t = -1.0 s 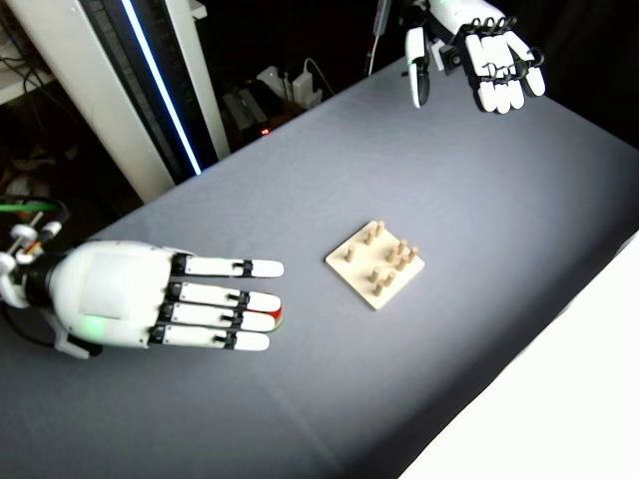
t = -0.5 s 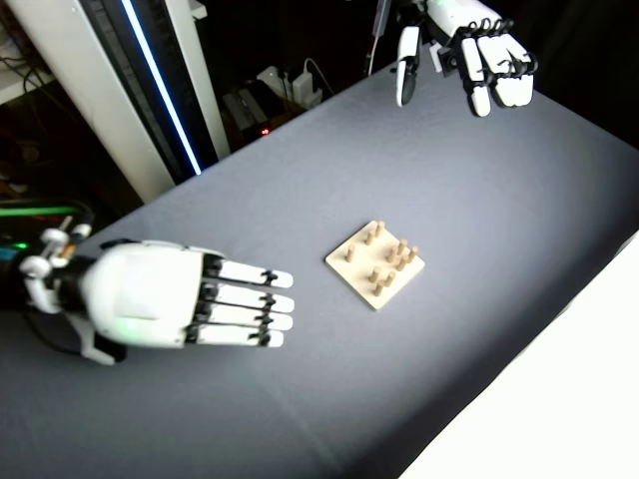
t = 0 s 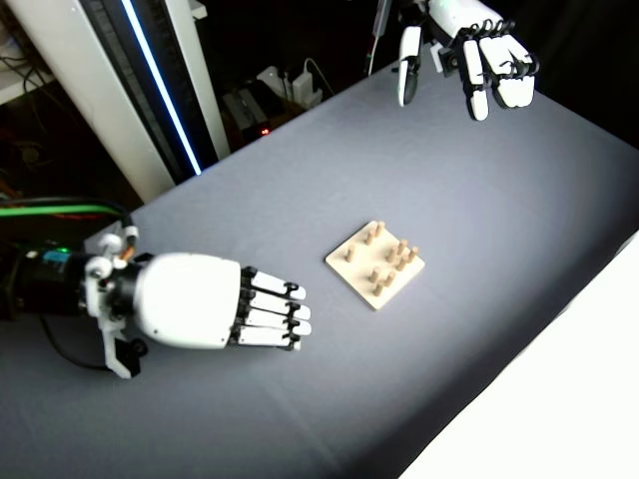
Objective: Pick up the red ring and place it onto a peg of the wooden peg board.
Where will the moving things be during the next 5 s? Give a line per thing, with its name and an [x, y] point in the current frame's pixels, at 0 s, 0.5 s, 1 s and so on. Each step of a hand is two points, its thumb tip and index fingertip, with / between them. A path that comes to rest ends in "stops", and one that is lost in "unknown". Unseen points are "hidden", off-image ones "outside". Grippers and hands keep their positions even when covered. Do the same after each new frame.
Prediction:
left robot hand: [256, 290]/[304, 294] [268, 303]/[297, 312] [284, 286]/[311, 291] [301, 269]/[325, 270] [318, 251]/[339, 249] [348, 239]/[370, 237] [349, 241]/[372, 240] [350, 243]/[373, 244] [351, 242]/[376, 242] [355, 233]/[390, 222] [292, 214]/[359, 204]
right robot hand: [402, 105]/[480, 119] [398, 109]/[472, 125] [397, 109]/[470, 126] [396, 110]/[468, 127] [395, 111]/[466, 129] [402, 111]/[469, 125] [403, 110]/[477, 118] [404, 109]/[485, 111] [404, 108]/[491, 106] [402, 106]/[490, 106] [402, 93]/[499, 84]

